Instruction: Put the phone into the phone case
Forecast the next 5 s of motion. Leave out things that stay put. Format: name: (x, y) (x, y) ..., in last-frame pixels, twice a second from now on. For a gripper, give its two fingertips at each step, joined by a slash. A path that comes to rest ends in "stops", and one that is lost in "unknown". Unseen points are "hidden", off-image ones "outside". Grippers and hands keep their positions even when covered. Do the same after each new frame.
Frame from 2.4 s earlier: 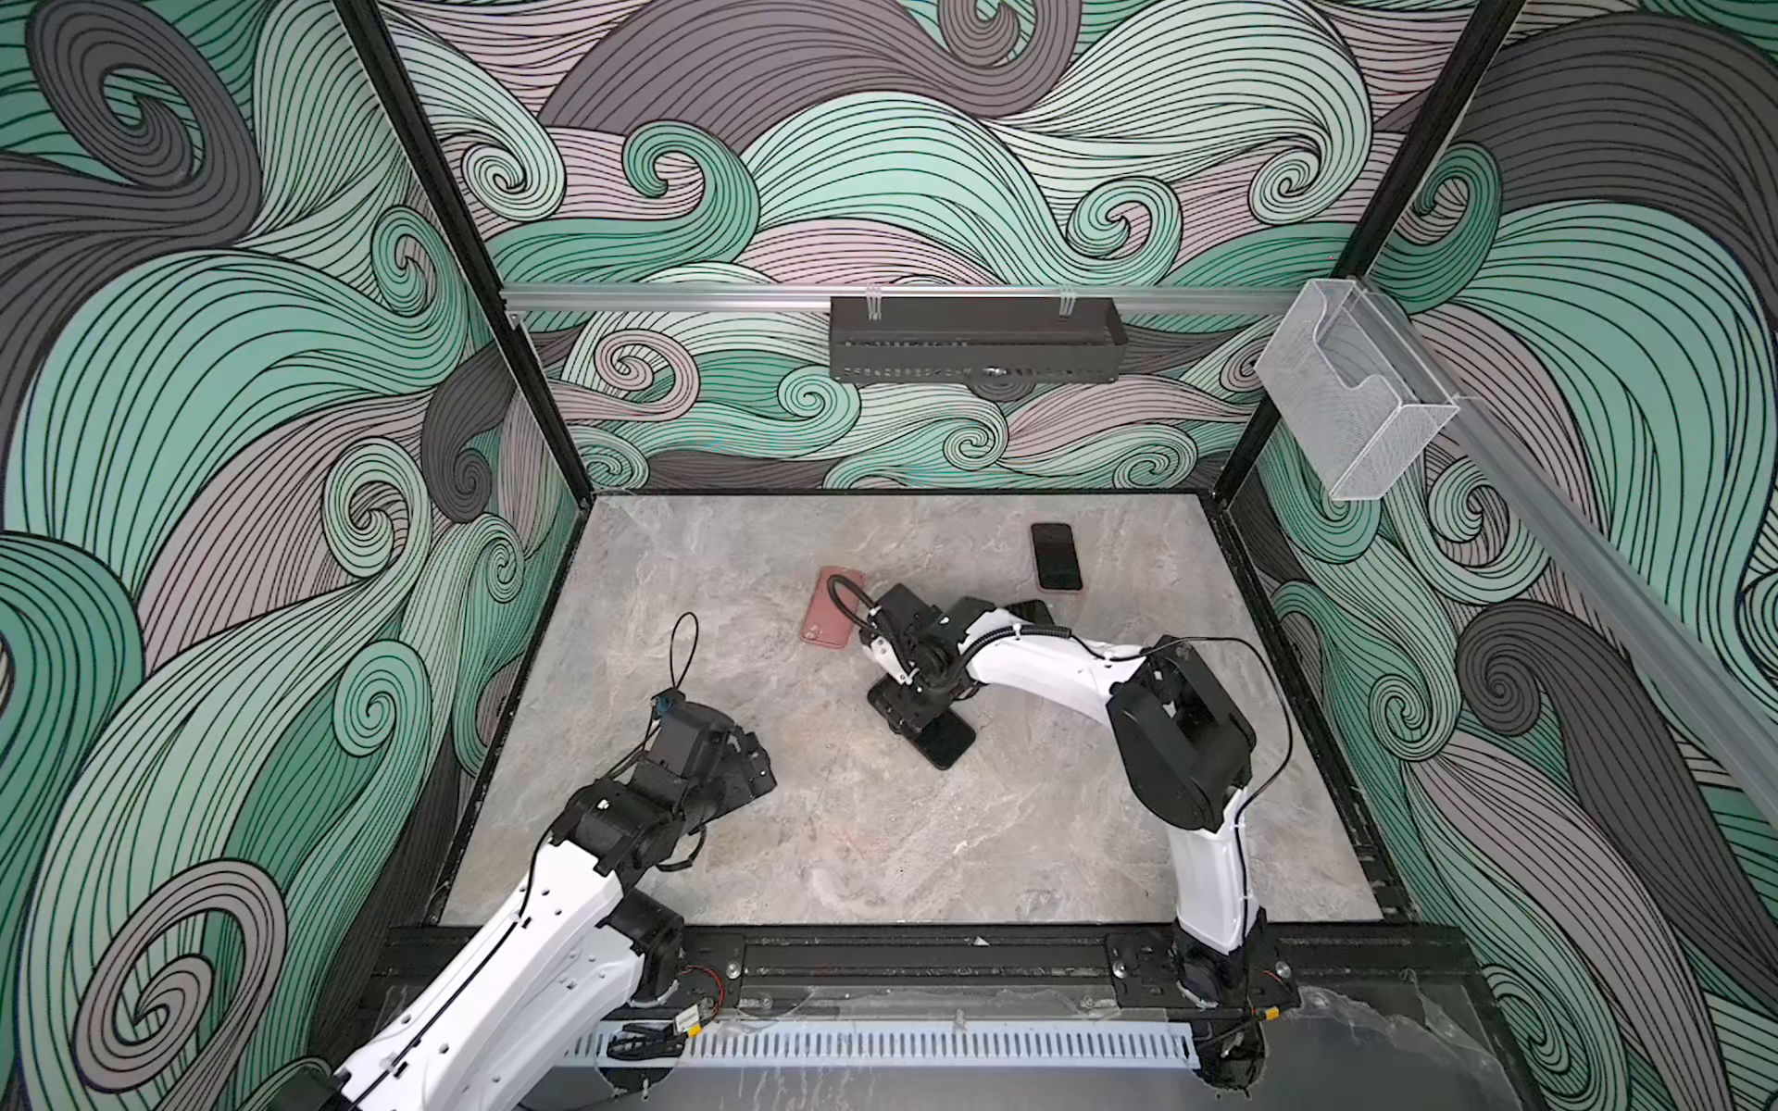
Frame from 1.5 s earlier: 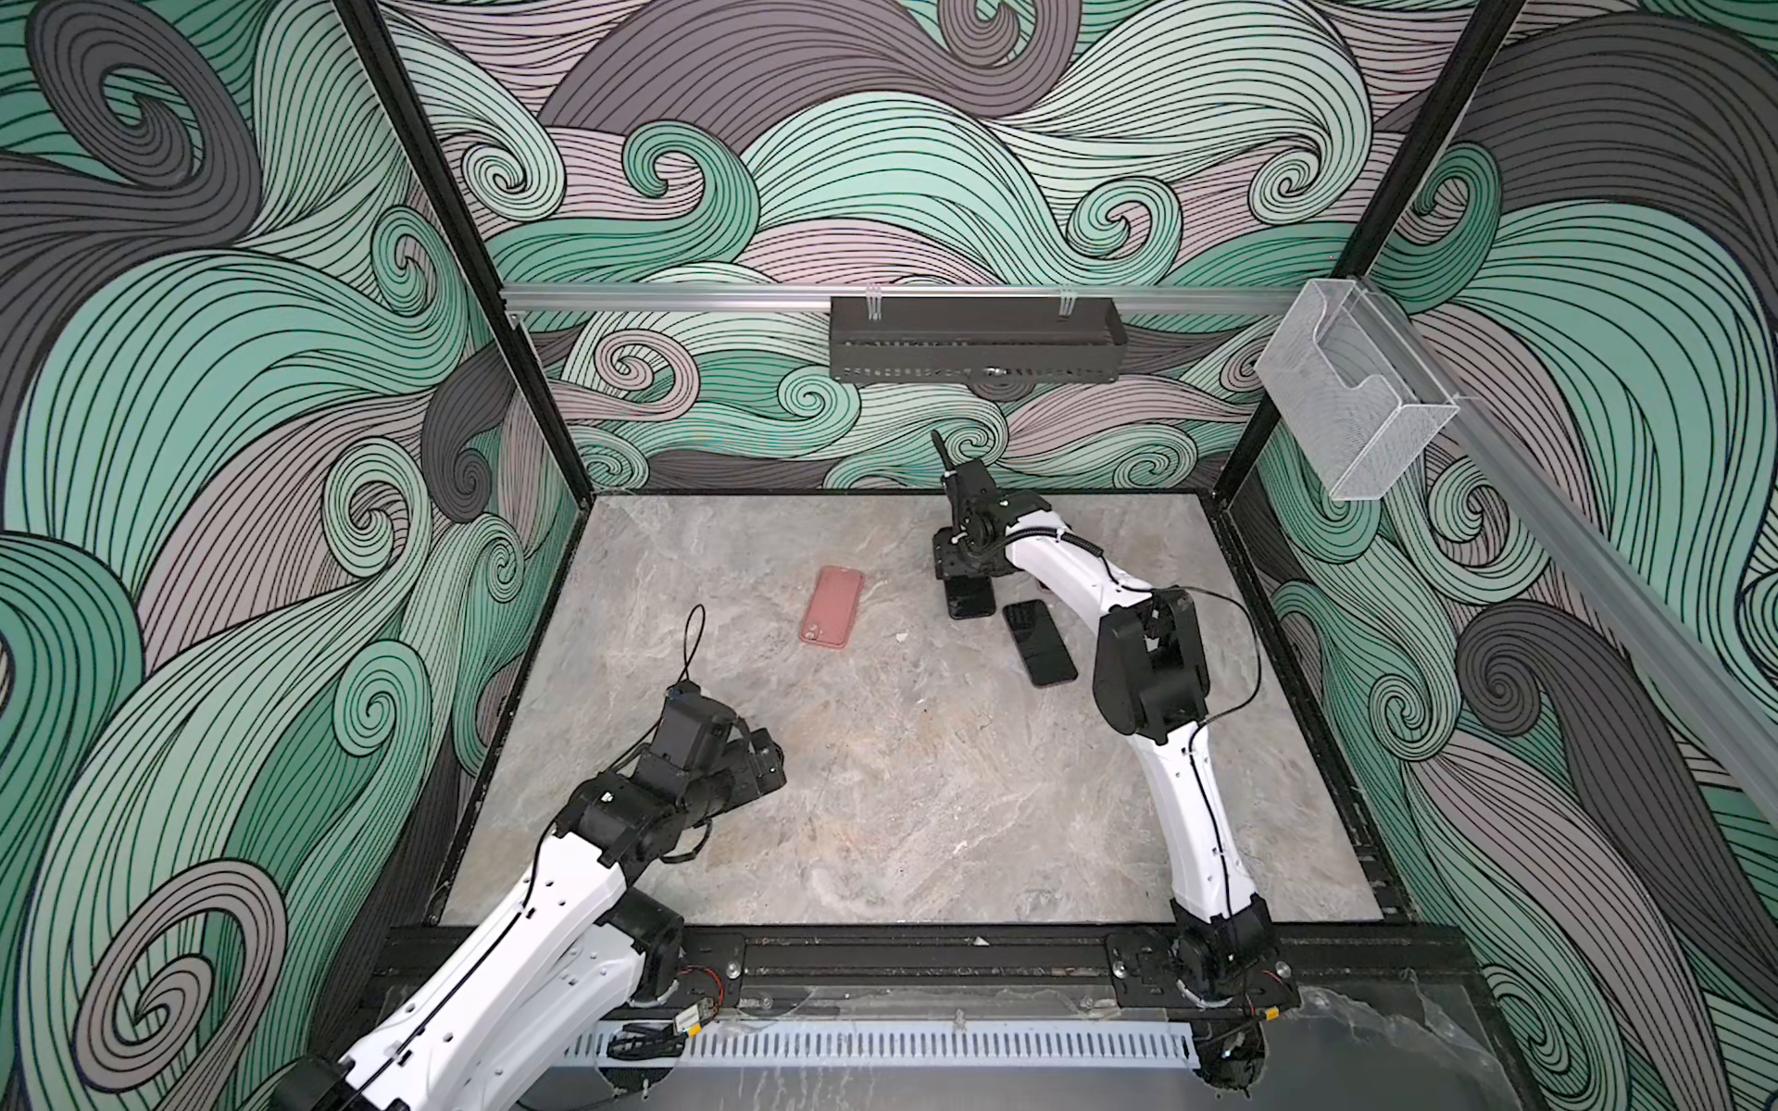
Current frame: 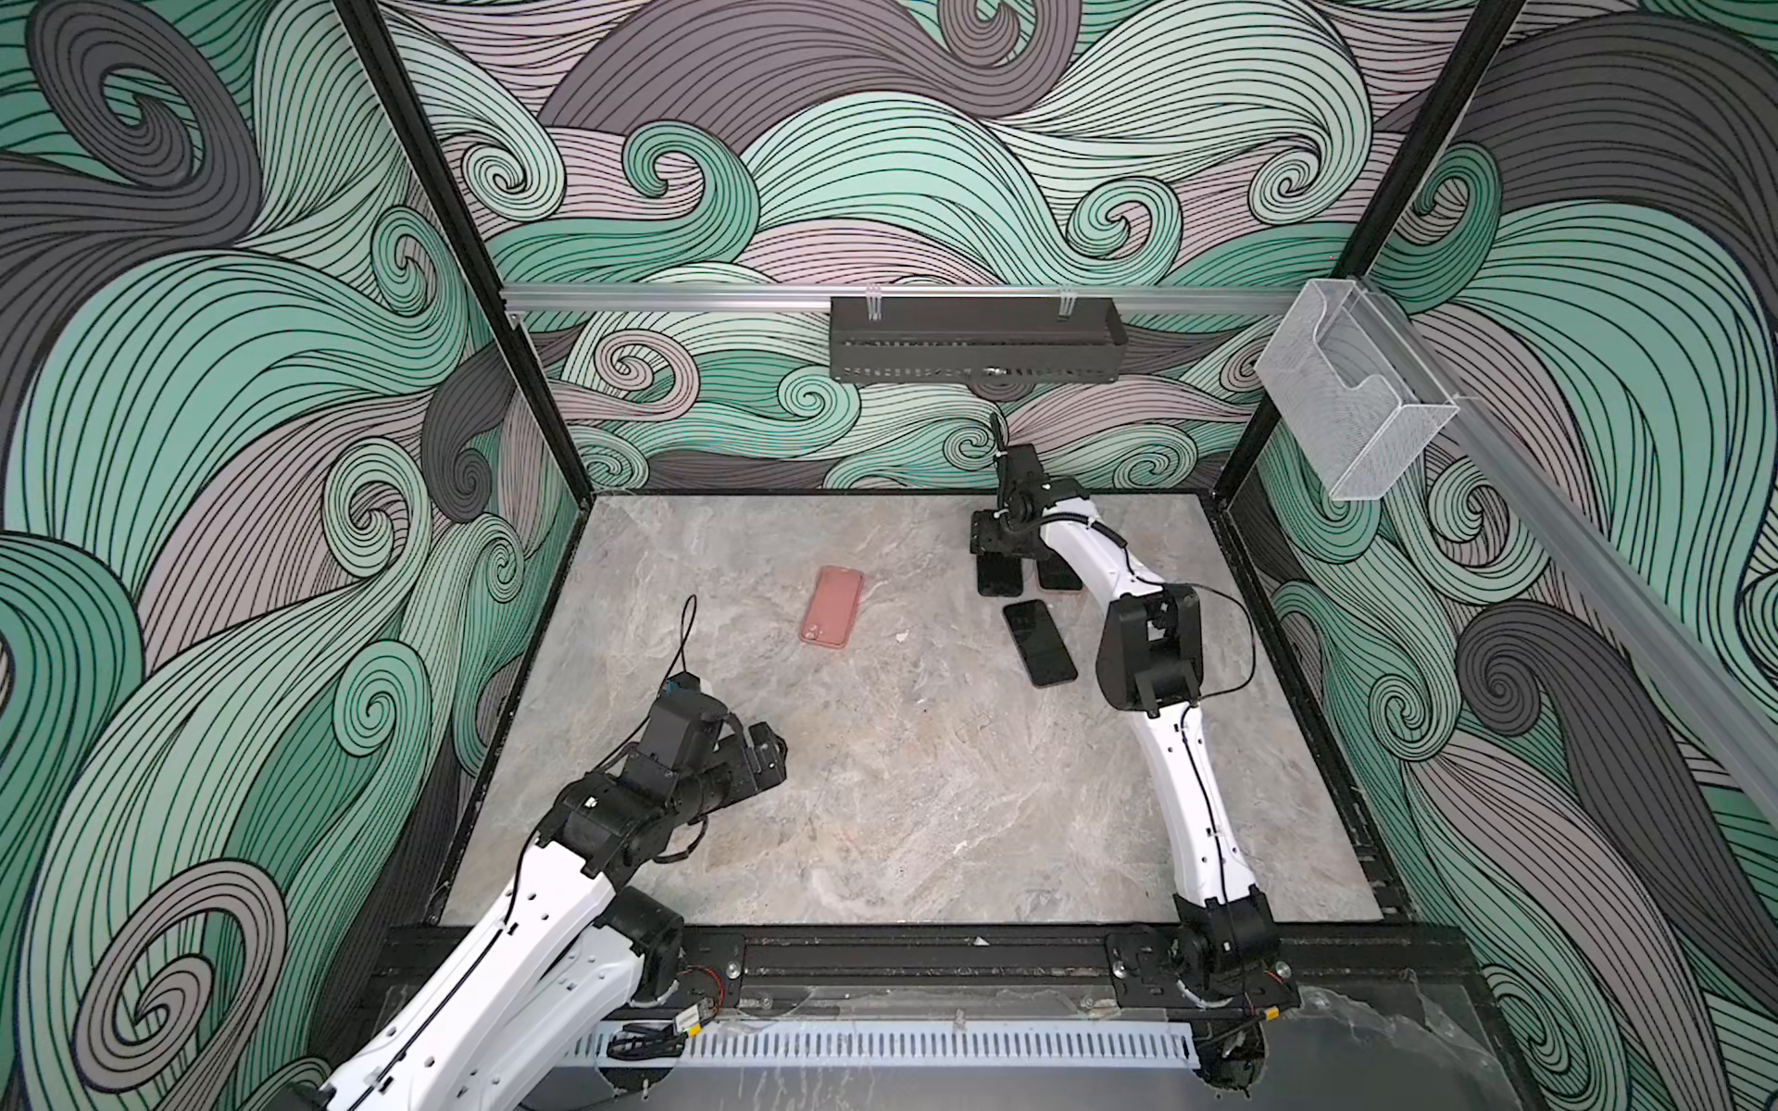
pink phone case: (831, 605) (831, 605) (831, 605) (831, 605) (831, 605) (831, 605) (824, 614) (873, 652) (908, 748) (914, 769) (914, 769)
robot's left gripper: (718, 774)/(783, 746) (720, 769)/(783, 741) (727, 722)/(789, 702) (758, 633)/(796, 625) (784, 614)/(813, 610) (795, 630)/(813, 629) (800, 639)/(801, 639) (826, 665)/(827, 666) (862, 774)/(863, 775) (840, 760)/(869, 781) (832, 814)/(869, 810)
robot's right gripper: (980, 541)/(1023, 546) (980, 547)/(1027, 552) (995, 570)/(1048, 565) (1008, 645)/(1059, 638) (1006, 669)/(1056, 663) (1007, 674)/(1055, 669) (1008, 677)/(1056, 672) (1032, 681)/(1086, 671) (1038, 697)/(1090, 687) (1008, 721)/(1047, 715) (969, 733)/(1005, 728)

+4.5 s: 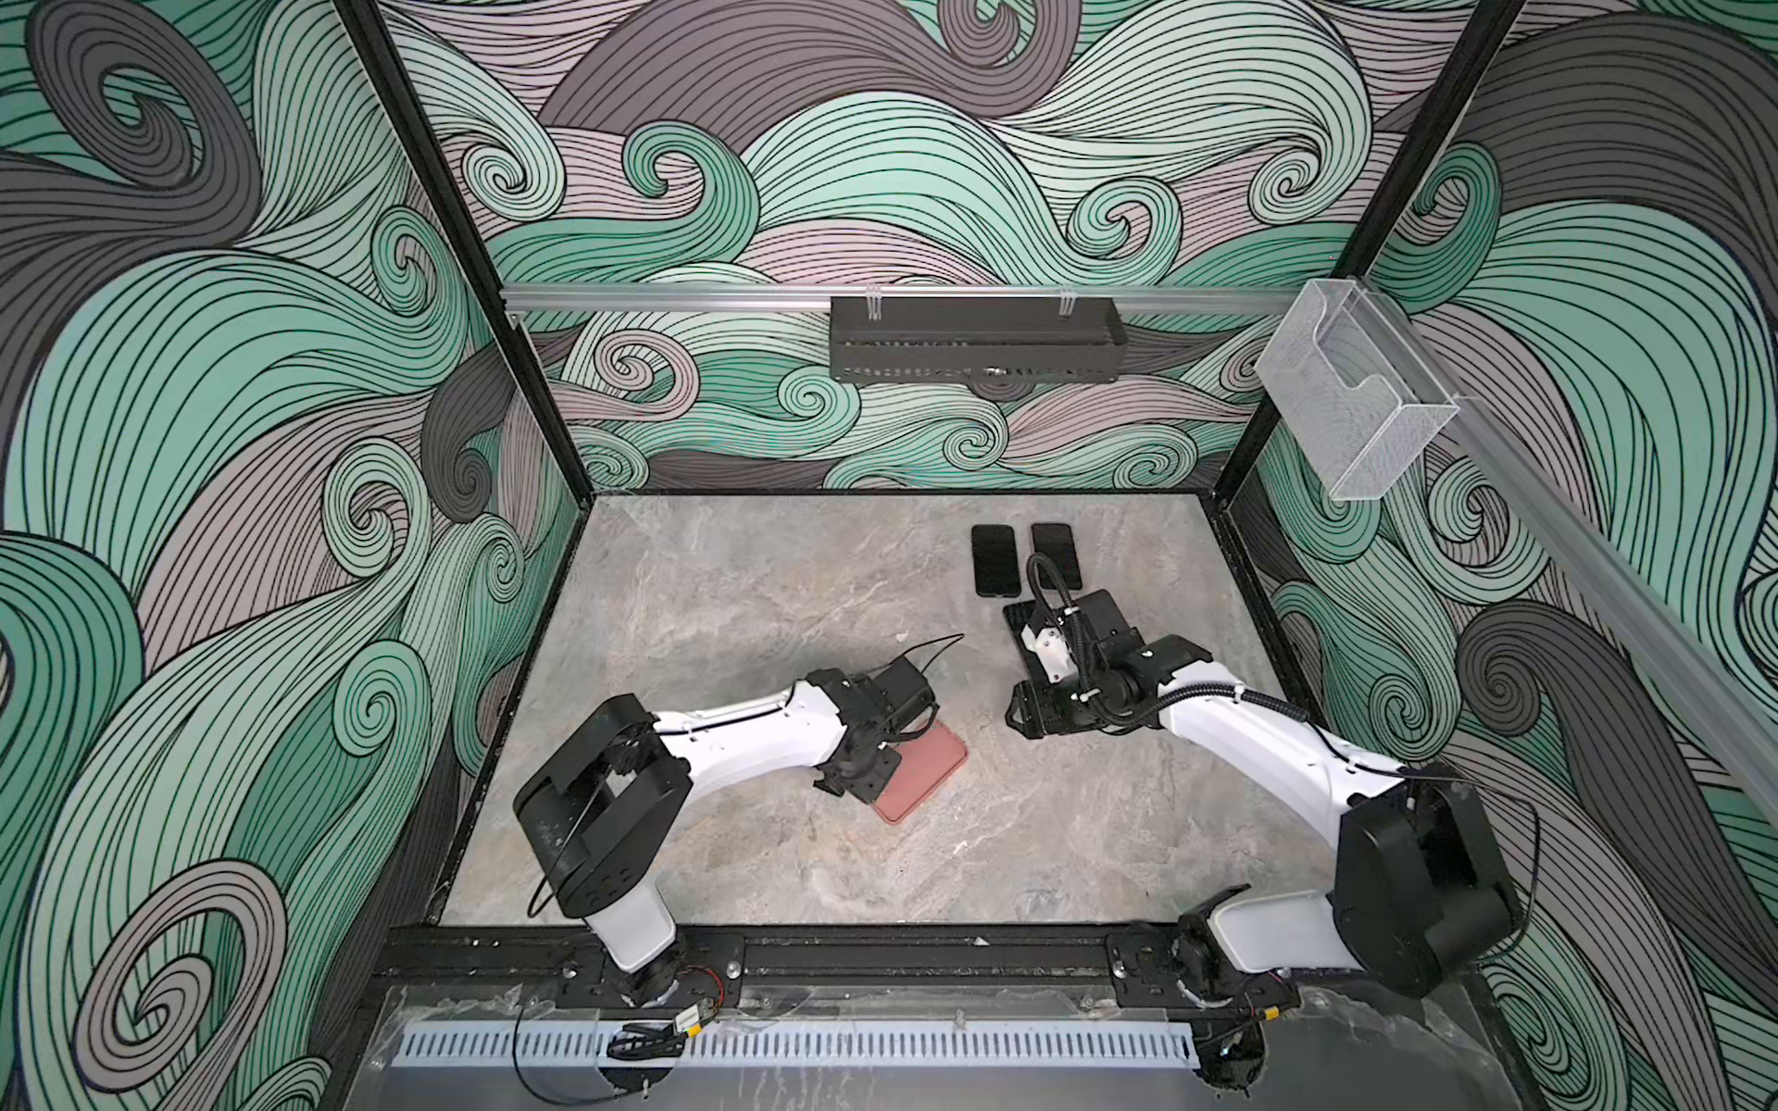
robot's left gripper: (840, 760)/(869, 781) (832, 814)/(869, 810) (869, 816)/(890, 807) (869, 812)/(881, 805) (866, 786)/(876, 782) (844, 776)/(856, 771) (813, 752)/(858, 736) (778, 748)/(843, 735) stops
robot's right gripper: (1008, 721)/(1047, 715) (969, 733)/(1005, 728) (940, 733)/(971, 728) (933, 748)/(962, 741) (953, 771)/(975, 767) (954, 774)/(981, 769) (1002, 682)/(1064, 665) (1015, 655)/(1068, 642) (1021, 659)/(1067, 652) stops

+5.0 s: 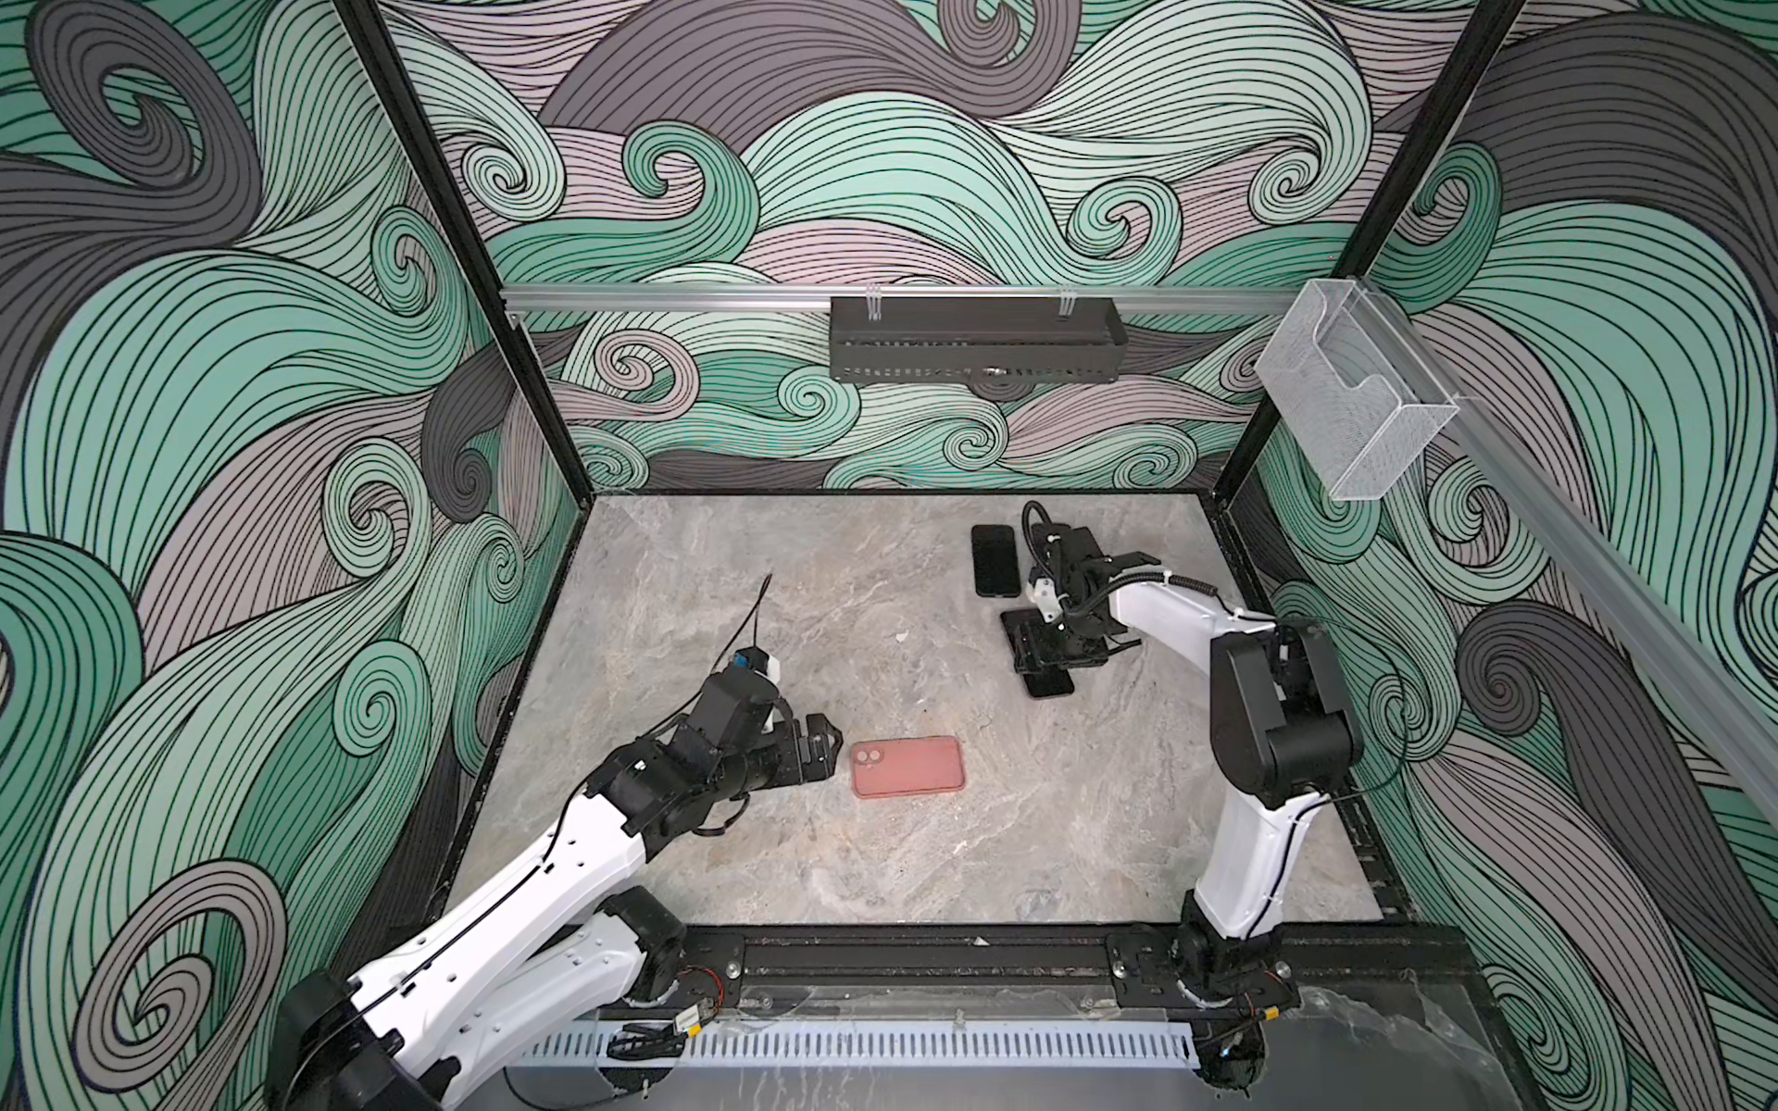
black phone: (1036, 653) (992, 658) (958, 689) (929, 715) (922, 717) (916, 707) (909, 696) (899, 677) (898, 635) (902, 610) (895, 603)
robot's left gripper: (774, 748)/(839, 737) (802, 734)/(851, 718) (839, 703)/(875, 686) (870, 698)/(891, 685) (882, 695)/(889, 691) (880, 688)/(883, 686) (871, 675)/(874, 673) (856, 657)/(859, 655) (851, 630)/(853, 629) (852, 607)/(853, 606) (840, 606)/(841, 605)
robot's right gripper: (1020, 668)/(1061, 664) (980, 681)/(1018, 670) (943, 731)/(975, 710) (927, 750)/(956, 723) (919, 753)/(948, 723) (909, 747)/(942, 715) (909, 742)/(950, 706) (939, 718)/(973, 709) (924, 672)/(938, 676) (919, 639)/(923, 642) (928, 621)/(929, 624)

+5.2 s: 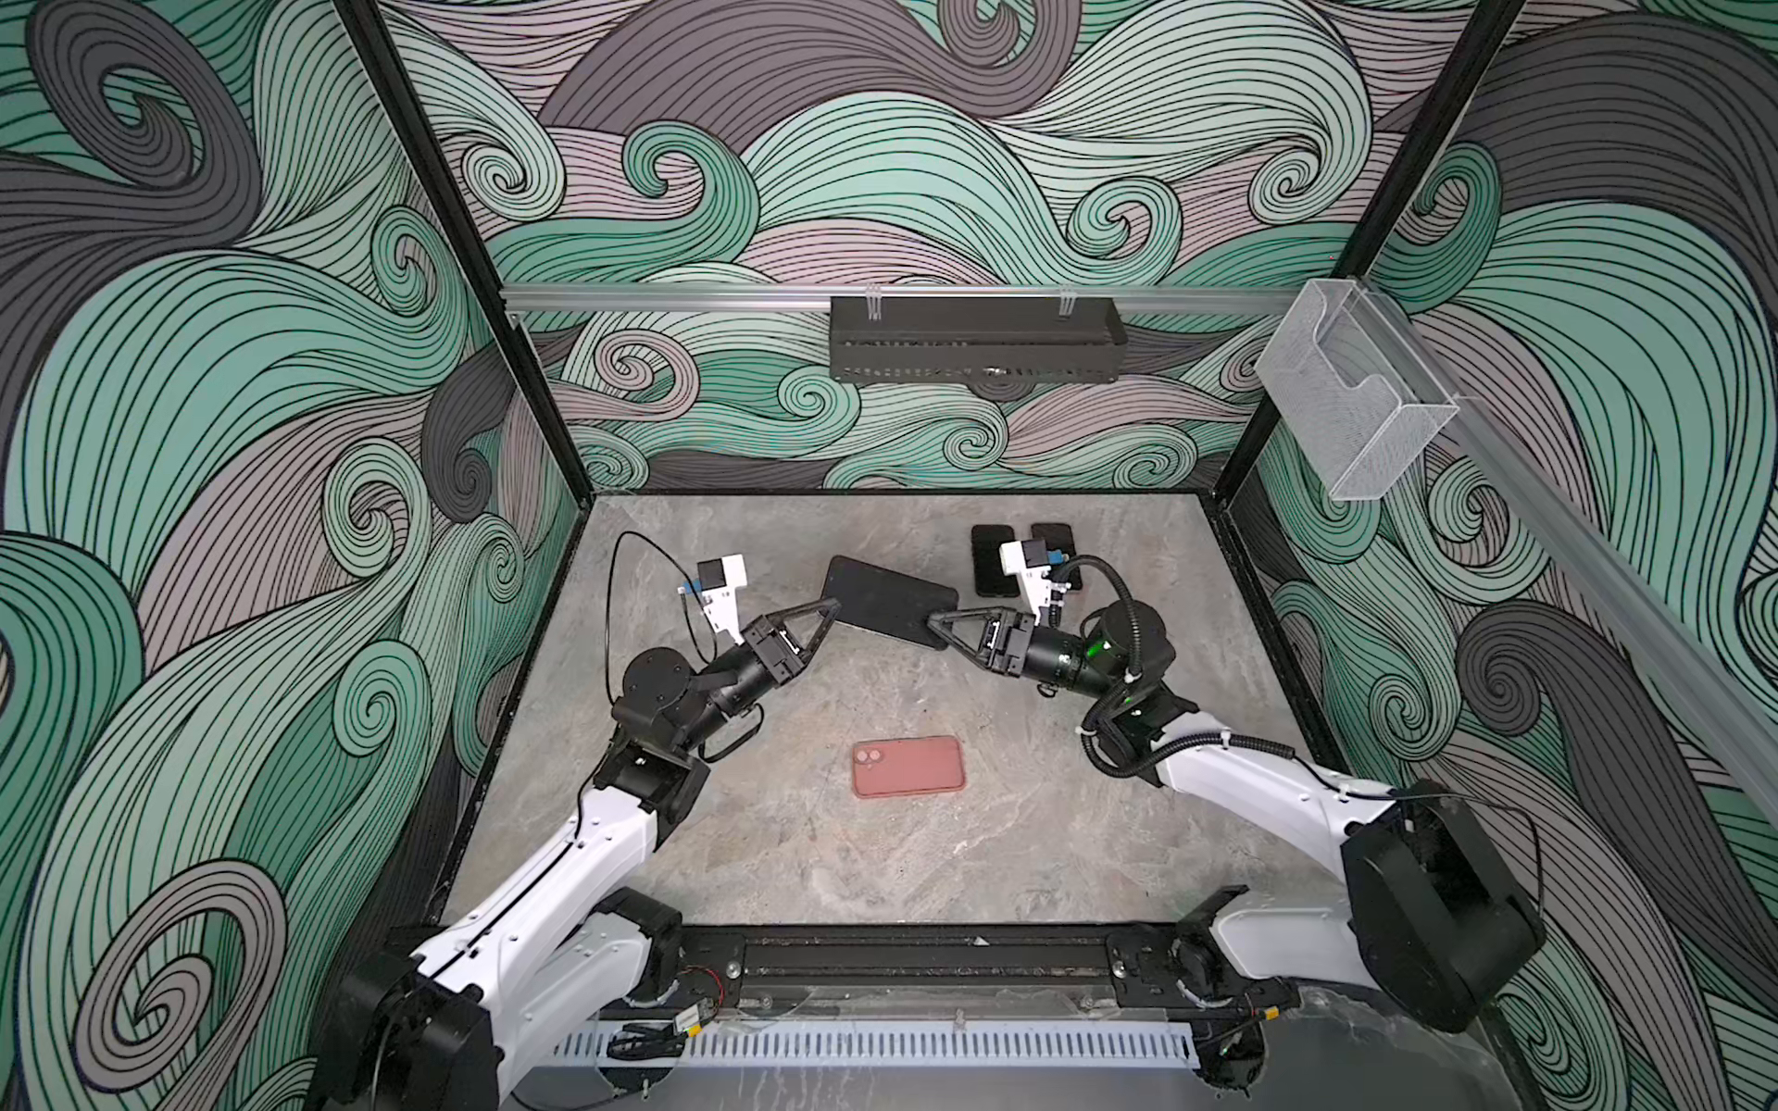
black phone: (889, 600) (887, 595) (884, 592) (895, 606) (908, 625) (925, 667) (944, 744) (933, 744) (923, 748) (911, 752) (908, 753)
robot's left gripper: (834, 602)/(835, 601) (830, 599)/(831, 598) (832, 597)/(833, 595) (836, 596)/(837, 595) (832, 629)/(843, 619) (807, 689)/(840, 676) (816, 745)/(854, 727) (835, 770)/(863, 759) (842, 776)/(863, 768) stops
robot's right gripper: (930, 618)/(930, 620) (931, 614)/(931, 616) (931, 608)/(930, 610) (930, 602)/(930, 603) (940, 610)/(940, 611) (973, 666)/(975, 667) (976, 735)/(979, 736) (963, 739)/(966, 741) (953, 743)/(955, 745) (942, 747)/(944, 748) (937, 747)/(940, 748)

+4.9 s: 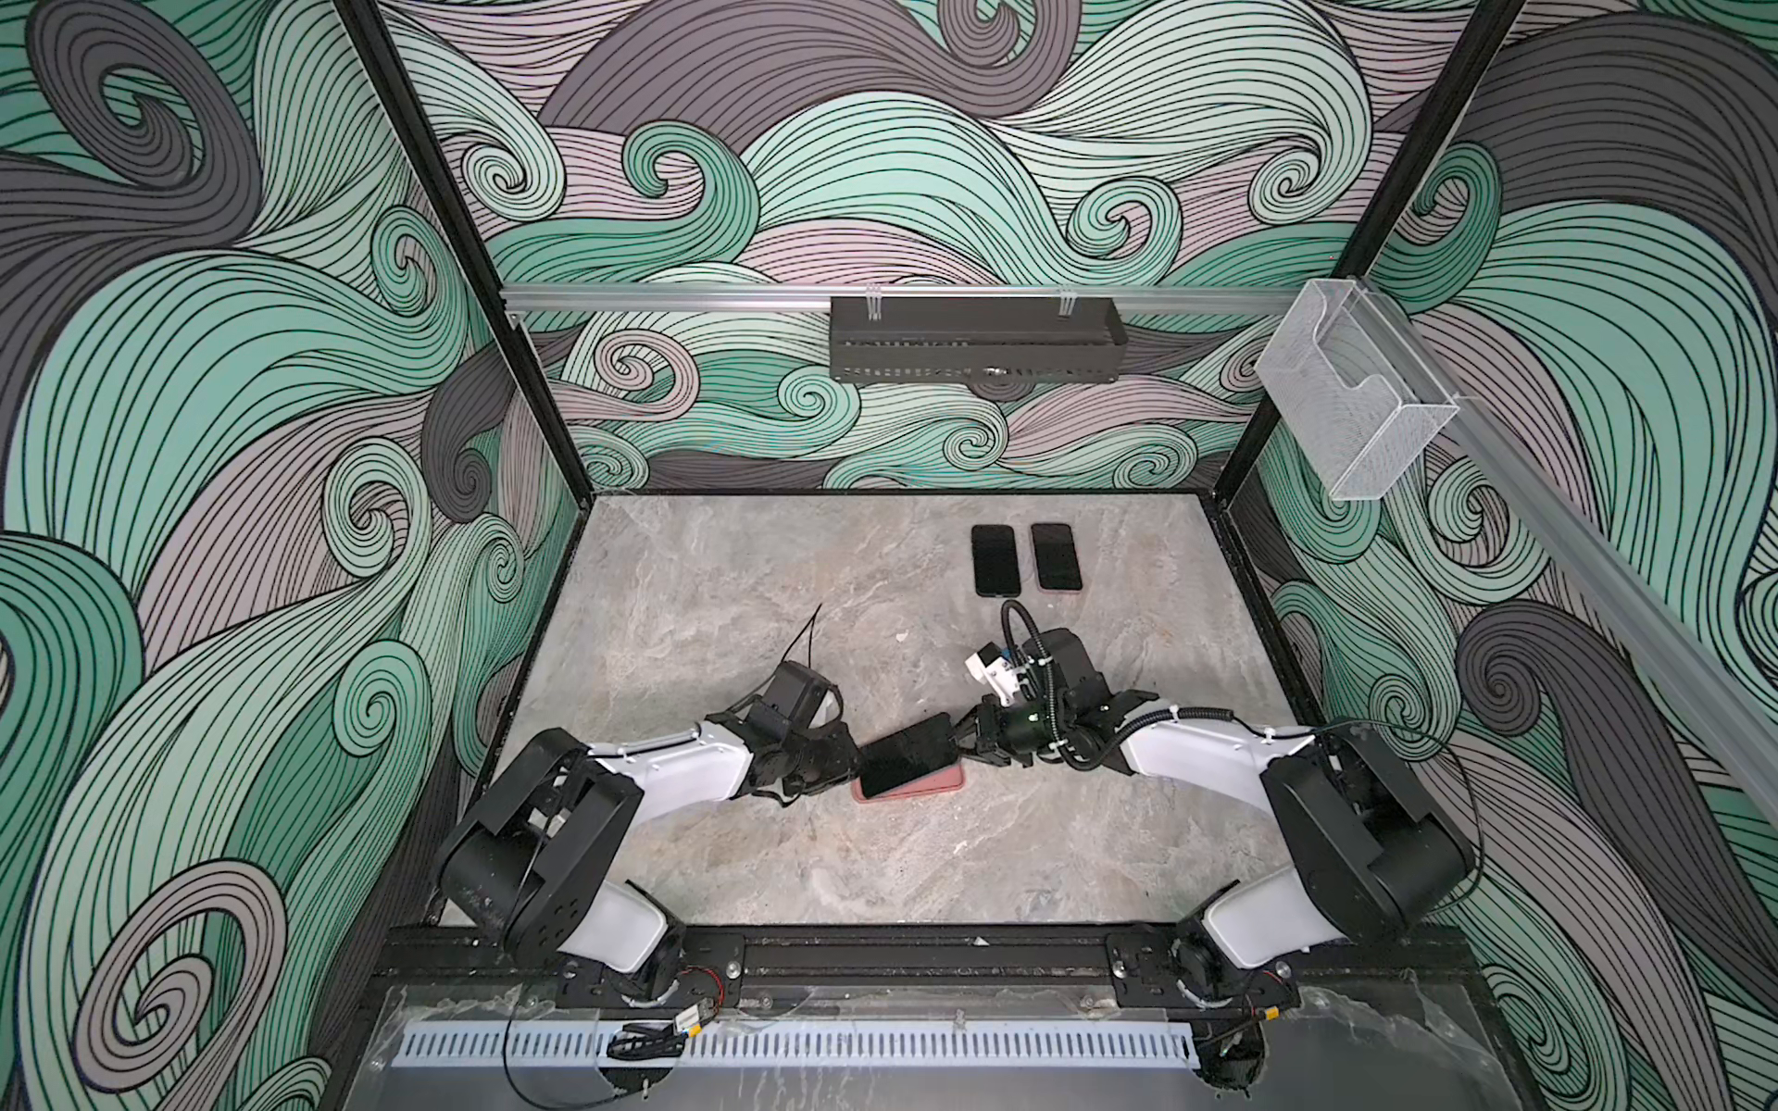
robot's right gripper: (937, 747)/(940, 748) (933, 747)/(936, 749) (934, 750)/(937, 751) (938, 760)/(947, 762) (942, 770)/(958, 771) (960, 786)/(982, 783) stops

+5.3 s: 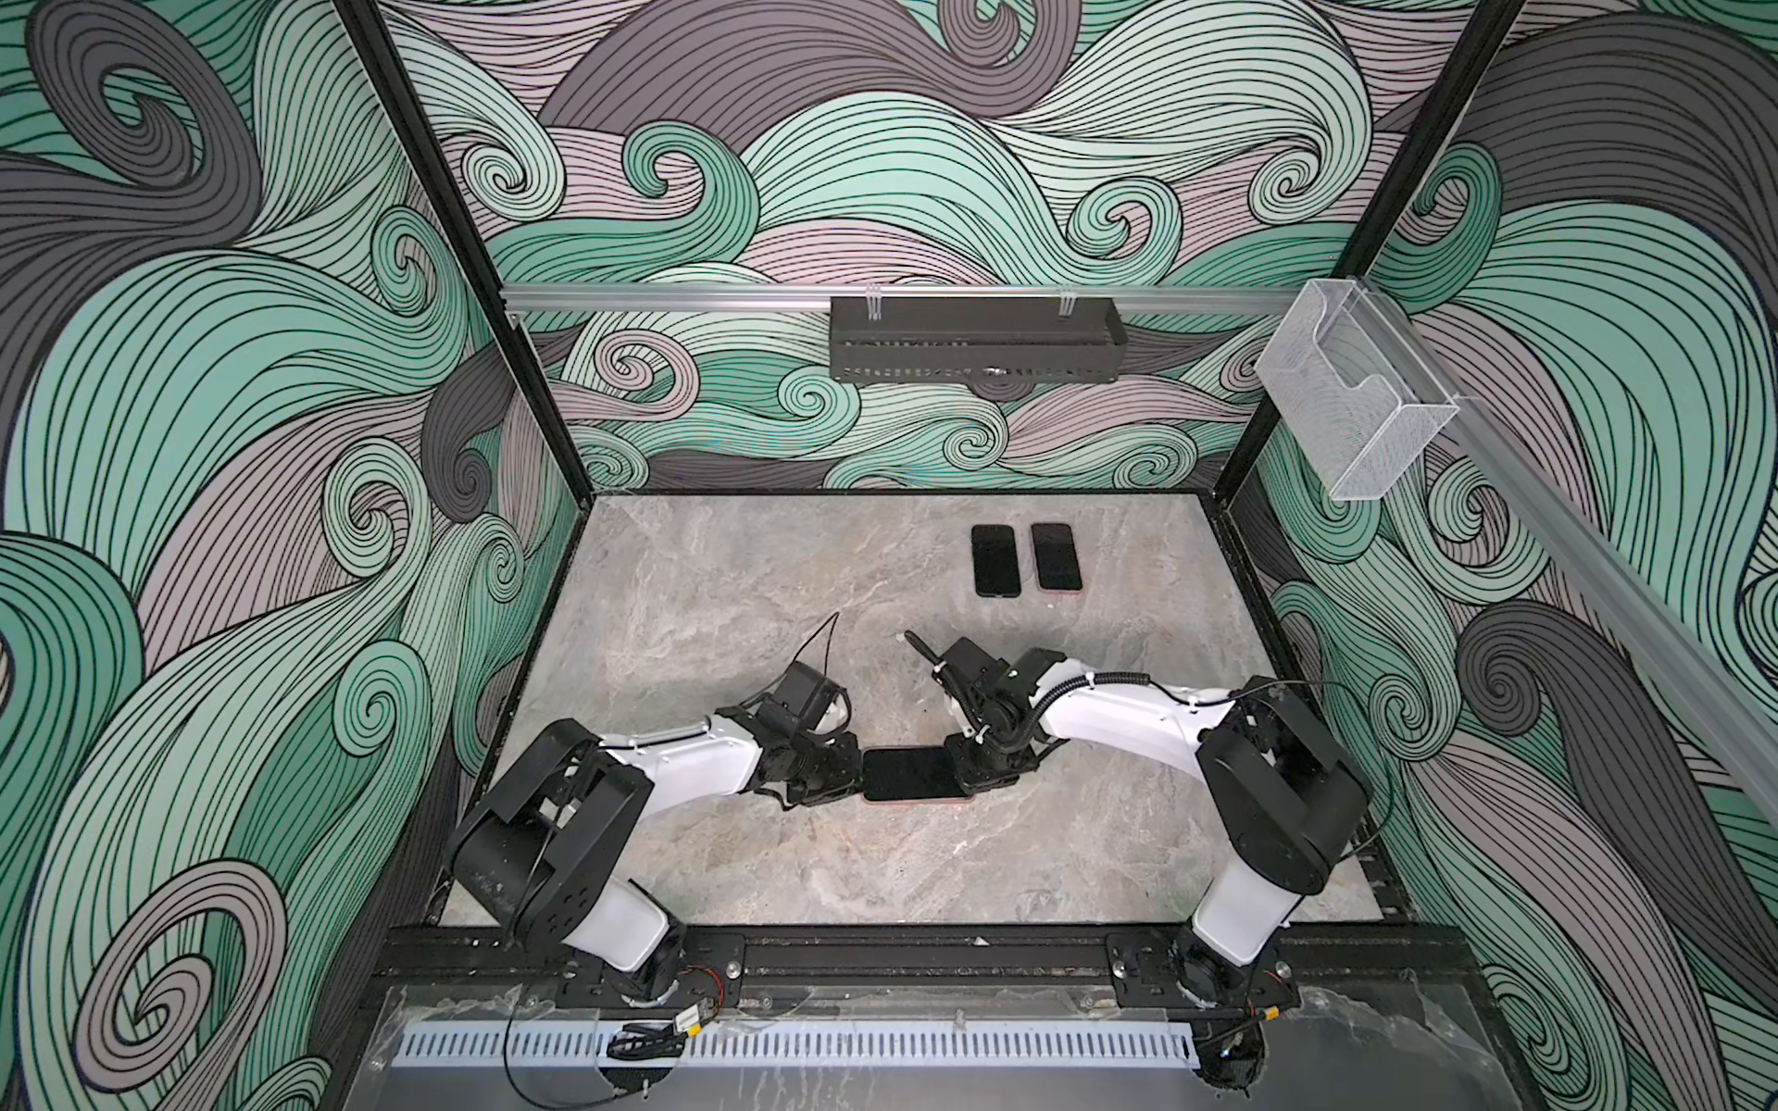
robot's right gripper: (968, 794)/(976, 792) (969, 795)/(977, 792) (969, 795)/(977, 793) (969, 798)/(978, 795) (964, 794)/(977, 790) (952, 757)/(967, 754) (965, 749)/(979, 745) (966, 755)/(979, 751) stops

